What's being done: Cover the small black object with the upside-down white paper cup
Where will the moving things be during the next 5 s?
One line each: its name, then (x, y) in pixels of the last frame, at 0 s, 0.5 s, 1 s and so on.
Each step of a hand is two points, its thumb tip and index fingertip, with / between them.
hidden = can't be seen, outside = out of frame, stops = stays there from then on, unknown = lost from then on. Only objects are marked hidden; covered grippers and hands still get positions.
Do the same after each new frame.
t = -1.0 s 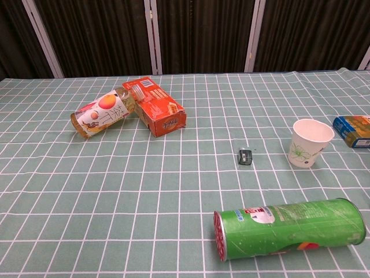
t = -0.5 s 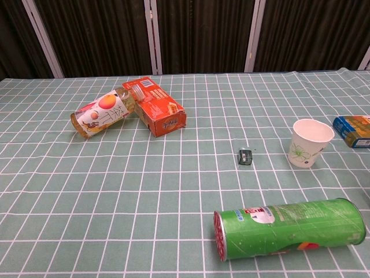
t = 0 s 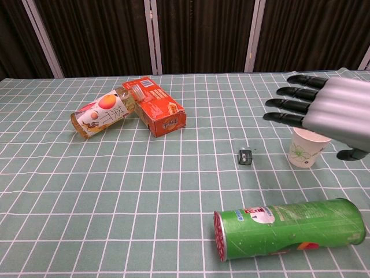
white paper cup: (309, 143) (309, 143) (310, 142) (307, 141) (298, 138) (287, 141) (292, 145) (294, 145) (294, 145) (293, 145) (289, 144)
five-fingered robot hand: (338, 155)/(264, 116) (324, 159)/(261, 140) (331, 158)/(275, 141) (322, 153)/(274, 139) (305, 148)/(268, 127) (293, 155)/(261, 126) (310, 163)/(263, 119) (317, 166)/(258, 126) (313, 171)/(254, 137) (299, 166)/(254, 141) (289, 163)/(255, 143)

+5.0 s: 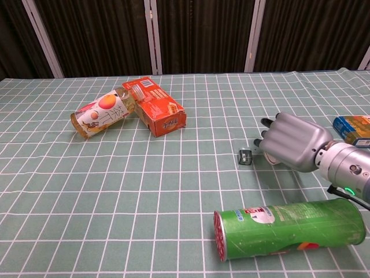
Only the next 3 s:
white paper cup: (289, 144) (273, 135) (250, 123) (236, 126) (240, 131) (246, 139) (254, 148)
five-fingered robot hand: (288, 163)/(255, 143) (272, 151)/(244, 129) (244, 135)/(226, 111) (226, 134)/(213, 110) (230, 138)/(218, 113) (237, 144)/(223, 113) (243, 144)/(227, 105)

